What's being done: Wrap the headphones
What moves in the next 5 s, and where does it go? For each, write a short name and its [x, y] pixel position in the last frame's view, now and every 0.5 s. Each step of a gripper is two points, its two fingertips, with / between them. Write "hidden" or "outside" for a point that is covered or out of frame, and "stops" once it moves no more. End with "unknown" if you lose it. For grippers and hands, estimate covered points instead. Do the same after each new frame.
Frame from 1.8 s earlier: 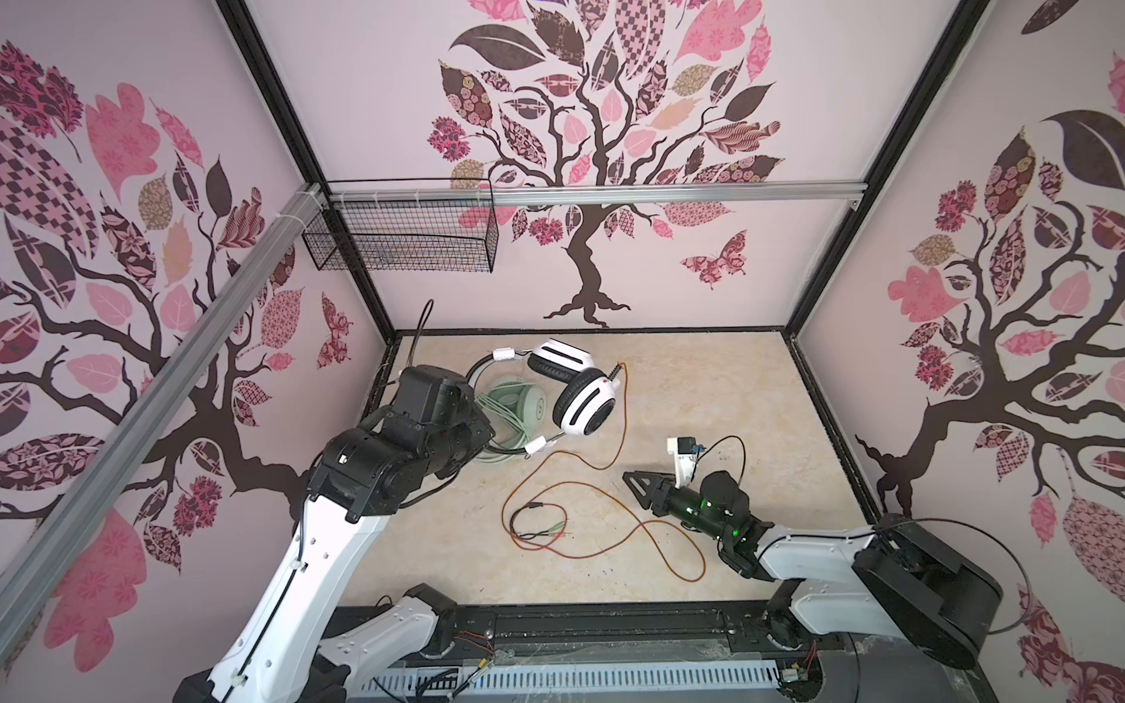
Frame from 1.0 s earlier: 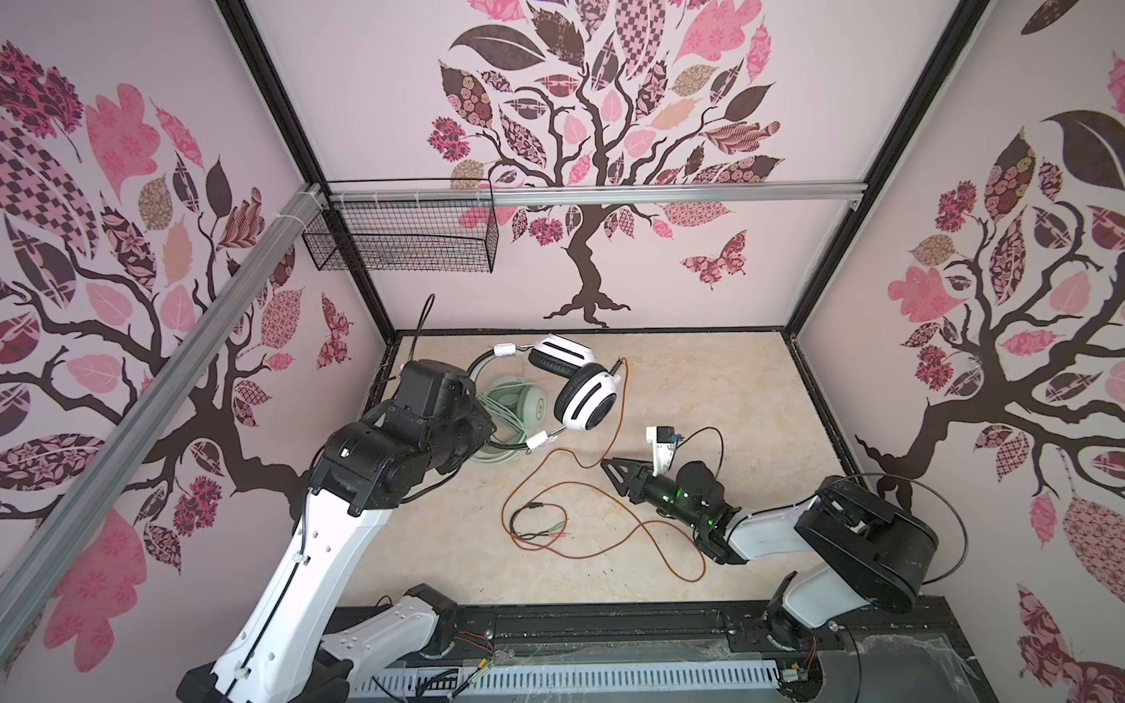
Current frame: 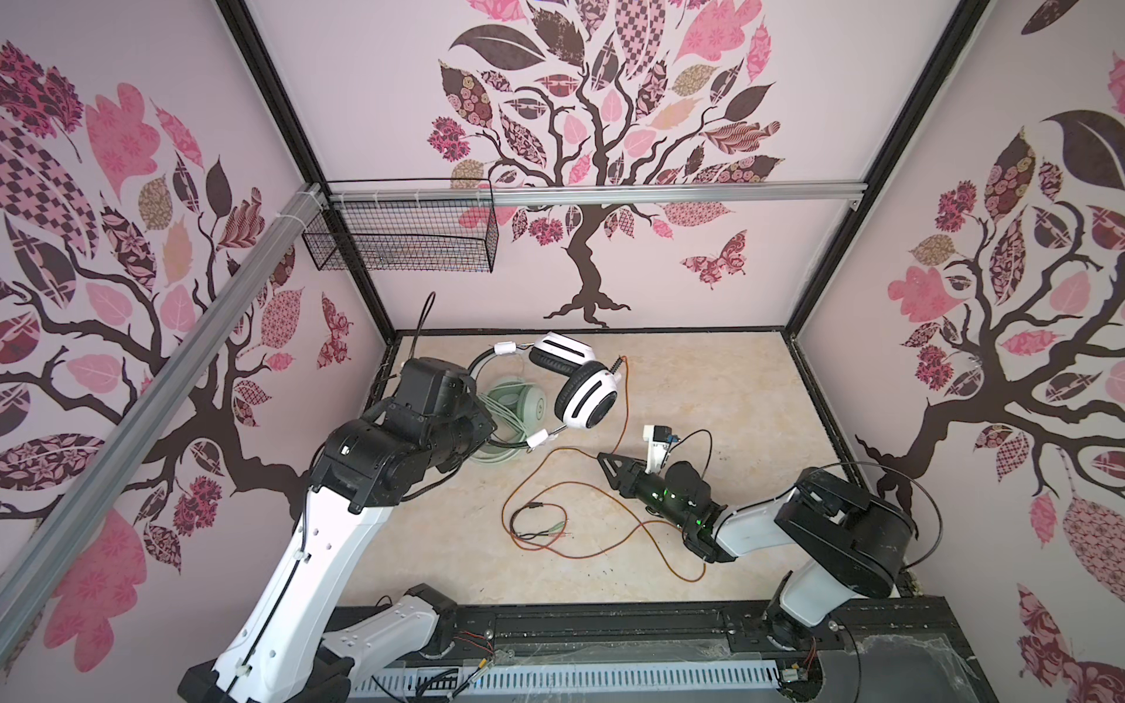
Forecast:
white and black headphones: [554, 387] [552, 384] [551, 383] [549, 383] [547, 385] [546, 386] [553, 384] [579, 395] [600, 401] [592, 369] [585, 362]
robot's left gripper: [487, 423]/[488, 422] [485, 420]/[486, 419] [483, 421]/[484, 420] [483, 421]/[484, 420] [479, 425]/[480, 424] [478, 425]/[478, 424] [478, 423]/[479, 423] [512, 427]/[513, 426] [539, 421]/[540, 421] [531, 400]/[531, 399] [538, 394]/[538, 393]
robot's right gripper: [598, 456]/[608, 457] [595, 450]/[602, 453] [599, 448]/[600, 449] [600, 446]/[608, 446] [593, 443]/[601, 444] [588, 435]/[594, 436] [593, 447]/[594, 447] [590, 456]/[592, 456] [586, 486]/[588, 486] [586, 495]/[588, 494] [582, 484]/[583, 484]

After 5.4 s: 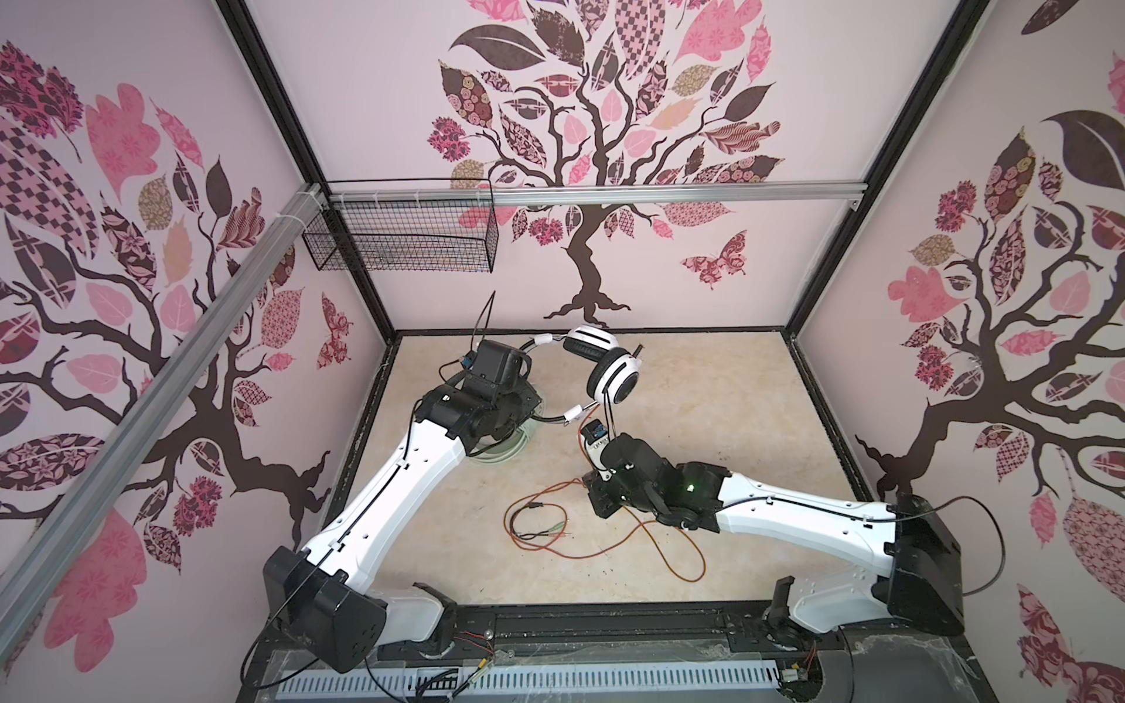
white and black headphones: [580, 369] [564, 379] [565, 383] [570, 388] [571, 398] [573, 408] [564, 414] [556, 417] [551, 421] [549, 412] [559, 384]
orange headphone cable: [591, 510] [592, 513] [592, 514] [592, 515] [592, 517] [592, 518] [598, 514] [604, 507] [611, 495] [618, 492] [615, 506]
robot's left gripper: [527, 403]/[528, 403] [498, 401]/[499, 401] [503, 407]/[504, 406] [517, 408]/[518, 408] [530, 418]/[531, 417] [512, 416]/[513, 416] [494, 401]/[495, 401] [484, 405]/[485, 405] [469, 411]/[470, 411] [468, 422]/[469, 422] [489, 402]/[490, 401]
robot's right gripper: [583, 481]/[585, 480] [606, 479]/[608, 478] [609, 446]/[610, 445] [608, 443]/[609, 442] [608, 413]/[610, 411] [621, 407]/[622, 405] [636, 399]/[638, 398] [644, 369]/[646, 367] [683, 351]/[696, 344] [676, 377]/[678, 376] [645, 411]/[647, 409]

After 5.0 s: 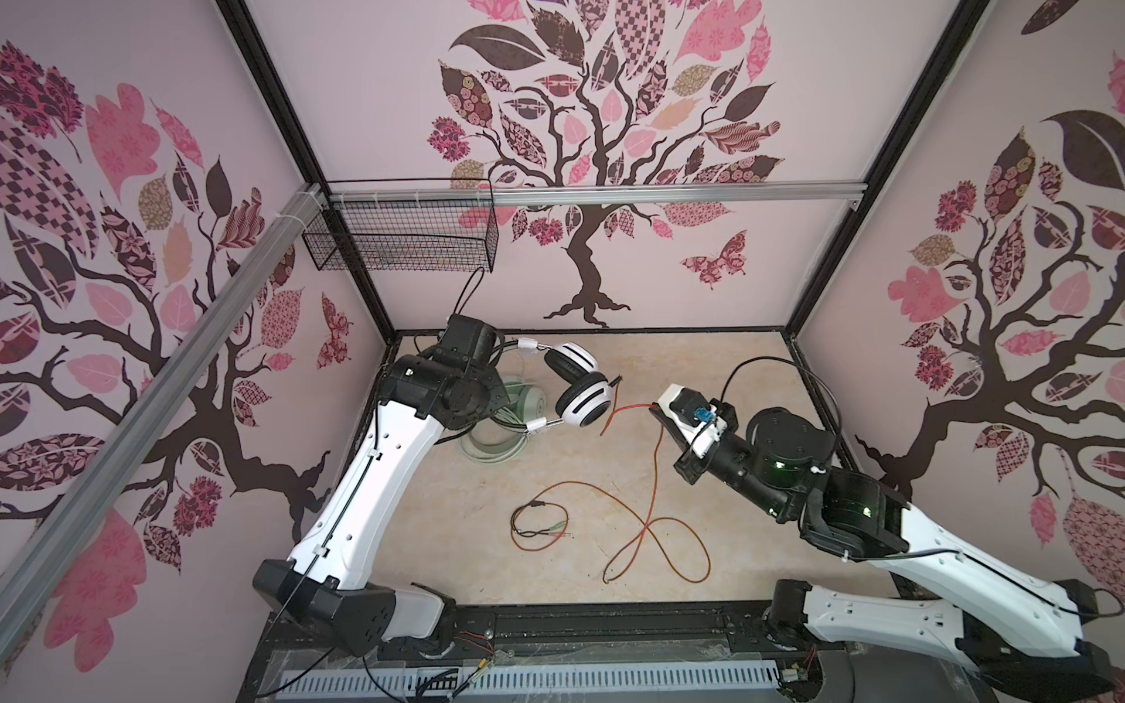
white and black headphones: [557, 385] [586, 371] [599, 376] [591, 411] [600, 437] [608, 456] [615, 474] [603, 446] [583, 400] [582, 388] [583, 386]
orange headphone cable: [615, 506] [617, 504] [617, 504] [613, 506] [616, 508] [621, 509] [621, 506] [618, 497] [611, 487] stops
robot's left gripper: [487, 402]/[488, 402] [524, 401]/[525, 400] [537, 404]/[538, 404] [529, 416]/[530, 416] [529, 418]/[530, 418] [544, 427]/[545, 428] [552, 443]/[553, 444] [543, 429]/[544, 429] [511, 402]/[512, 402] stops
robot's right gripper: [650, 409]/[652, 407] [633, 410]/[634, 408] [604, 410]/[605, 407] [618, 383]/[619, 381] [647, 378]/[649, 376] [658, 388]/[664, 381] [648, 376]/[662, 362] [624, 416]/[650, 389] [660, 431]/[683, 423] [649, 427]/[654, 425] [630, 420]/[634, 420]

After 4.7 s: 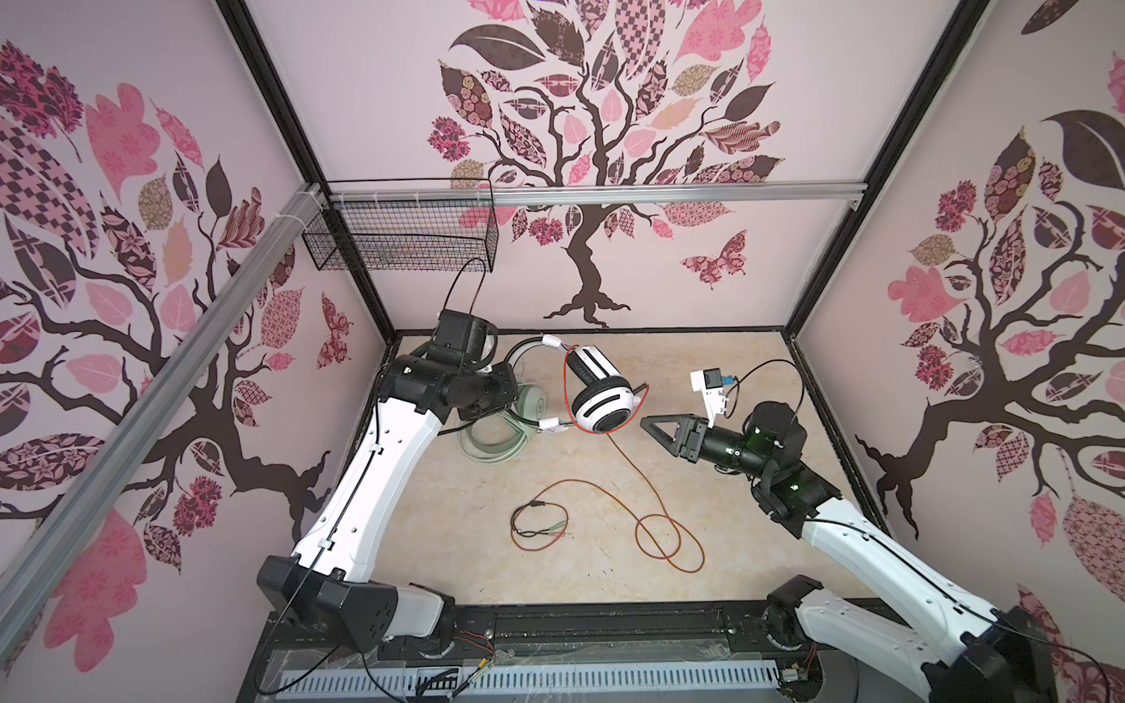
white and black headphones: [582, 387] [584, 385] [584, 382] [586, 384] [592, 384] [596, 374] [601, 363] [597, 378] [588, 411] [586, 423] [597, 404]
robot's left gripper: [512, 396]/[513, 395] [514, 394]/[515, 394] [515, 391]/[516, 390] [515, 393]/[516, 392] [525, 396]/[526, 395] [532, 390]/[533, 390] [543, 379]/[543, 379] [534, 386]/[535, 385] [523, 430]/[523, 430] [520, 436]/[521, 436] [536, 416]/[536, 416]
robot's right gripper: [641, 423]/[646, 421] [632, 413]/[637, 414] [629, 402]/[632, 404] [633, 402]/[639, 404] [625, 401]/[632, 401] [619, 405]/[620, 403] [621, 432]/[619, 428] [639, 432]/[641, 419] [683, 386]/[699, 379] [658, 424]/[668, 421] [618, 454]/[633, 442]

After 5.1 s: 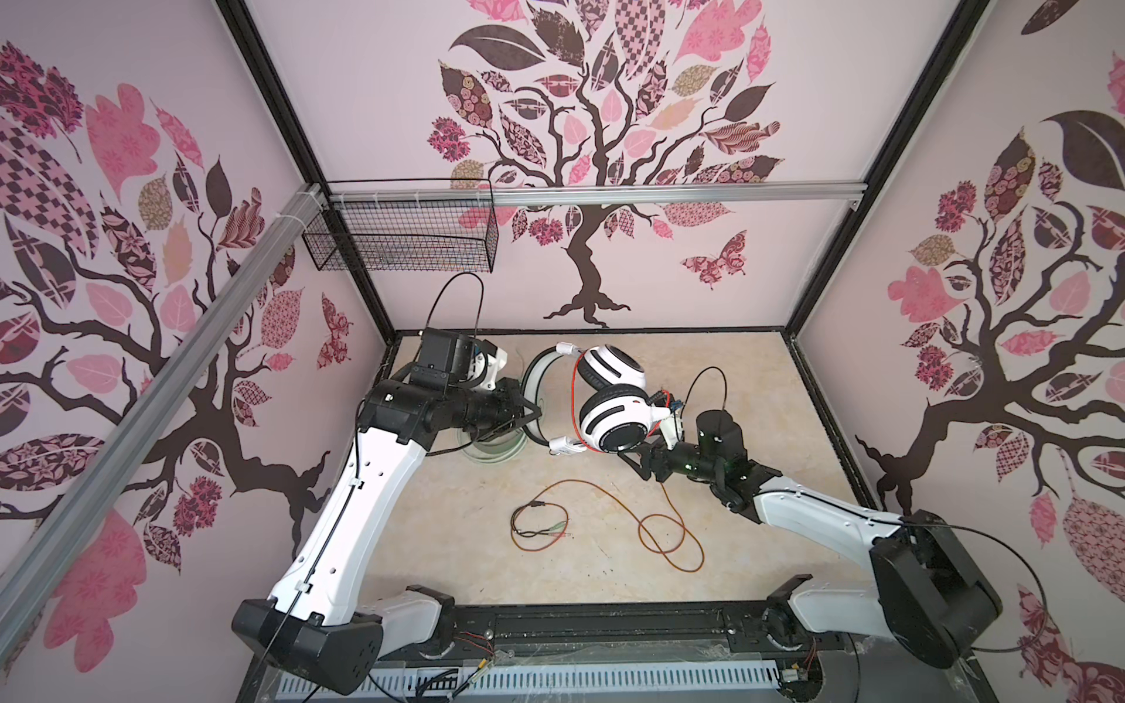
white and black headphones: [599, 401] [605, 377] [598, 360] [571, 368] [549, 379] [550, 402] [573, 436] [588, 463] [587, 471] [584, 456] [578, 422]
orange headphone cable: [613, 487] [615, 475] [611, 470] [602, 479] [594, 488] [595, 491] [602, 495] [607, 492] [608, 482] [601, 478] [584, 467]
robot's left gripper: [538, 414]/[538, 414] [545, 399]/[546, 399] [555, 382]/[555, 381] [504, 380]/[505, 380] [477, 395]/[479, 394] [474, 406]/[475, 406] [504, 417]/[505, 417] [527, 439]/[528, 439] [521, 443]/[522, 443] [518, 429]/[520, 429] [504, 408]/[505, 408]
robot's right gripper: [618, 452]/[634, 438] [623, 440]/[626, 439] [595, 441]/[596, 440] [588, 480]/[589, 479] [593, 506]/[594, 504] [596, 457]/[598, 454] [614, 412]/[619, 406] [625, 388]/[632, 381] [623, 399]/[630, 393] [618, 416]/[624, 411] [614, 435]/[620, 431]

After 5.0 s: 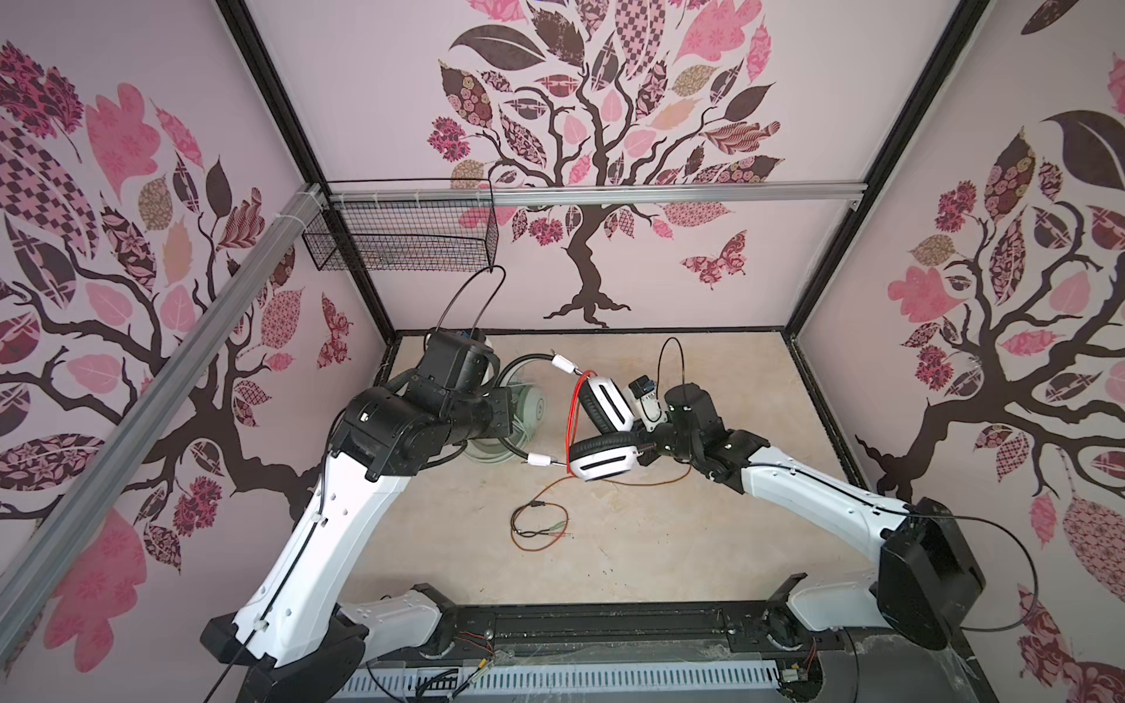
white and black headphones: [578, 422] [594, 388] [591, 373] [591, 373] [585, 362] [573, 343] [555, 337] [537, 331] stops
orange headphone cable: [584, 467] [584, 453] [580, 446] [579, 445] [577, 441] [573, 434] [566, 433] [558, 433] stops
robot's left gripper: [504, 408]/[505, 408] [514, 379]/[515, 378] [511, 367]/[512, 367] [512, 367]/[513, 367] [513, 366]/[514, 365] [493, 345]/[494, 344] [476, 344]/[477, 343] [453, 350]/[454, 349] stops
robot's right gripper: [614, 435]/[620, 431] [605, 449]/[611, 445] [622, 468]/[633, 458] [633, 453]/[653, 443] [600, 427]/[620, 415] [601, 447]/[604, 445] [597, 470]/[600, 466] [612, 457]/[632, 444] [584, 424]/[614, 412] [590, 424]/[611, 413] [590, 410]/[595, 407]

